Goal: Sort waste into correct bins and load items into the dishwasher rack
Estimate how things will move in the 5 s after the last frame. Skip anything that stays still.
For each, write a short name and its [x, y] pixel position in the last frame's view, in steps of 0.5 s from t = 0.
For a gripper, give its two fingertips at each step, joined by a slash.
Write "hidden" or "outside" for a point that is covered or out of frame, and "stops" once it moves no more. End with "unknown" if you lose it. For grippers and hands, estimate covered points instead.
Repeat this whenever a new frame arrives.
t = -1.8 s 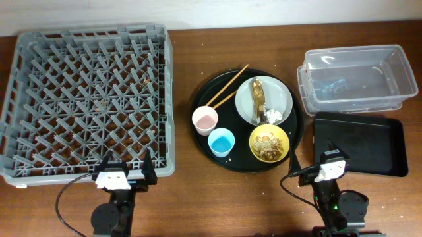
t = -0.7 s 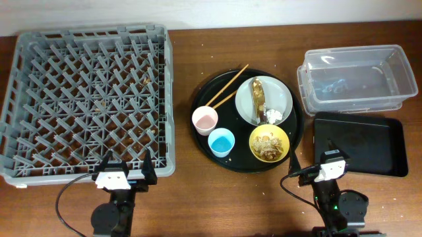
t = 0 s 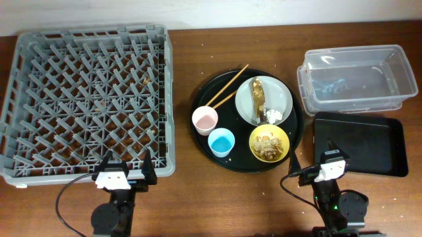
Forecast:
gold wrapper: [258, 101] [258, 101] [258, 101] [258, 101] [290, 81] [321, 62] [340, 61] [340, 82] stops
crumpled white tissue: [274, 117] hidden hidden hidden hidden hidden hidden [348, 82] stops
yellow bowl: [269, 143] [269, 143] [269, 143] [269, 143] [269, 143] [269, 143] [269, 143] [277, 141] [319, 130] [344, 124] [346, 124]
food scraps: [268, 147] [268, 147] [268, 147] [268, 147] [268, 147] [268, 147] [268, 147] [276, 145] [320, 138] [347, 137] [350, 143]
robot's left gripper: [113, 152]/[147, 150] [107, 141]/[146, 144] [128, 114]/[162, 114] [133, 122]/[166, 121] [133, 123]/[166, 122] stops
robot's right gripper: [291, 146]/[326, 139] [289, 146]/[322, 138] [279, 110]/[299, 111] [270, 114]/[274, 114] [319, 69]/[340, 76] [261, 109]/[263, 109] [319, 68]/[333, 79] [242, 146]/[254, 144] [283, 114]/[284, 114] [352, 125]/[352, 125] [362, 124]/[362, 124]

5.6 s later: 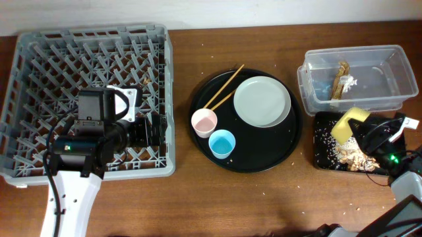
yellow bowl: [349, 125] [273, 122] [263, 143] [263, 142] [263, 142] [263, 142] [263, 142] [259, 144] [253, 146] stops
blue cup: [222, 144] [222, 144] [222, 144] [222, 144] [222, 144] [222, 144] [222, 144] [223, 138] [226, 123] [219, 107] [212, 96]
pink cup: [204, 123] [204, 123] [204, 123] [205, 123] [206, 123] [206, 120] [207, 122] [206, 121] [205, 114] stops
light grey plate: [262, 101] [262, 101] [262, 101] [262, 101] [262, 101] [262, 101] [262, 101] [263, 103] [266, 108] stops
wooden chopstick: [222, 89] [222, 89] [222, 89] [222, 89] [222, 89] [222, 89] [222, 89] [224, 88] [230, 86] hidden hidden
robot's left gripper: [133, 125]/[166, 124] [133, 125]/[166, 124] [139, 121]/[171, 122] [187, 115]/[199, 117] [195, 115]/[195, 115] [198, 105]/[198, 105] [193, 116]/[198, 117] [163, 106]/[189, 108] [168, 103]/[193, 105] [201, 87]/[201, 93] [210, 94]/[207, 101]
robot's right gripper: [349, 121]/[349, 121] [267, 113]/[267, 113] [250, 134]/[266, 133] [267, 120]/[285, 122] [267, 121]/[285, 122] [254, 119]/[269, 117] [248, 130]/[264, 127] [232, 145]/[242, 142] [225, 135]/[226, 134] [229, 93]/[229, 93] [225, 85]/[225, 85]

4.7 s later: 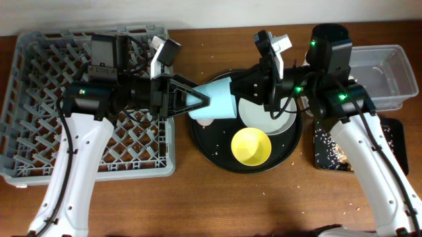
blue cup: [213, 100] [212, 96] [159, 110] [81, 132] [80, 137] [78, 137] [78, 136] [78, 136] [78, 136] [78, 136] hidden
pink cup: [204, 111] [204, 111] [204, 111] [204, 111] [204, 111] [204, 111] [208, 109] [217, 105] [168, 109] [105, 116] [111, 136]
robot's left gripper: [210, 95]/[207, 101] [210, 94]/[207, 100] [123, 110]/[142, 104] [72, 138]/[90, 126] [64, 132]/[81, 119] [67, 148]/[93, 128] [137, 96]/[154, 92] [200, 84]/[199, 87] [222, 97]/[220, 100] [95, 118]/[116, 111] [102, 147]/[128, 135]
robot's right gripper: [225, 88]/[225, 88] [225, 84]/[225, 84] [264, 89]/[273, 91] [250, 119]/[269, 117] [249, 118]/[269, 116] [244, 102]/[265, 98] [218, 111]/[219, 110] [226, 96]/[226, 96] [224, 92]/[225, 82] [239, 119]/[269, 116] [239, 121]/[269, 117]

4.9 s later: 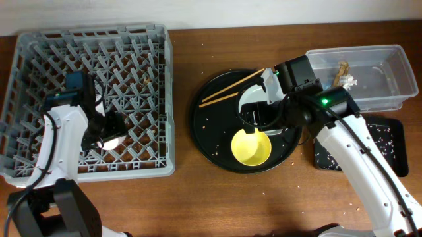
yellow bowl: [251, 147] [251, 147] [251, 147] hidden [71, 82] [90, 92] [93, 95] hidden hidden hidden [93, 95]
light grey plate: [267, 109] [267, 109] [267, 109] [267, 109] [267, 109] [267, 109] [251, 104] [172, 77] [135, 72] [126, 82] [118, 91]
robot's left gripper: [100, 144]/[123, 134] [114, 99]/[146, 95] [208, 126]/[228, 134] [197, 124]/[197, 124] [53, 88]/[53, 88] [92, 93]/[109, 97] [235, 98]/[254, 101] [215, 107]/[215, 107] [82, 72]/[82, 72] [138, 74]/[164, 77] [237, 92]/[246, 100]
robot's right gripper: [239, 121]/[269, 117] [235, 139]/[251, 134] [277, 119]/[297, 126] [276, 119]/[296, 127] [275, 118]/[297, 126] stops

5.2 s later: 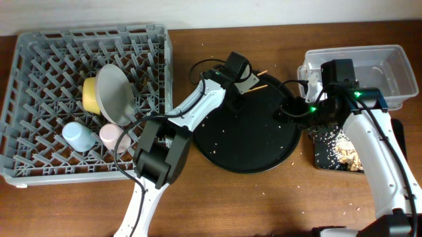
wooden chopstick: [234, 85] [233, 84] hidden [221, 96] [221, 96] [222, 96] [244, 102] [260, 109] [244, 112] [229, 115] [187, 103]
wooden chopstick: [233, 95] [232, 95] [229, 108] [146, 79] [159, 101] [160, 105] stops
robot's left gripper: [236, 97]/[244, 105] [235, 91]/[241, 98] [233, 106]/[233, 106] [150, 68]/[150, 68] [160, 71]/[170, 70] [222, 95]/[229, 100] [222, 90]/[231, 96] [271, 108]/[283, 114] [244, 101]/[256, 105] [238, 110]/[238, 110] [152, 72]/[152, 72]
robot's right gripper: [274, 116]/[297, 124] [274, 116]/[297, 124] [274, 116]/[297, 124] [274, 116]/[297, 124] [274, 116]/[297, 124] [274, 115]/[297, 124] [274, 115]/[297, 123] [274, 115]/[297, 123] [285, 109]/[307, 120] [303, 106]/[327, 124] [303, 106]/[327, 124]

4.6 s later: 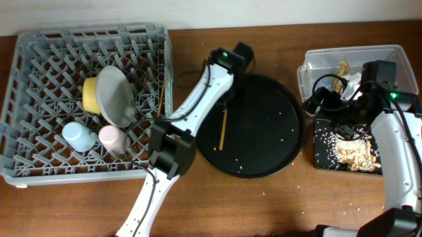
wooden chopstick: [226, 116] [177, 100] [157, 96] stops
robot's left gripper: [230, 109]/[230, 109] [159, 78]/[159, 78] [122, 70]/[162, 70] [69, 76]/[124, 75] [90, 134]/[131, 129] [105, 150]/[142, 147] stops
robot's right gripper: [303, 106]/[327, 124] [303, 106]/[327, 124] [302, 107]/[327, 126] [302, 107]/[327, 126] [302, 107]/[327, 126] [302, 107]/[327, 126] [302, 107]/[327, 126] [293, 84]/[323, 94] [285, 122]/[321, 111] [284, 146]/[318, 134] [278, 151]/[309, 140]

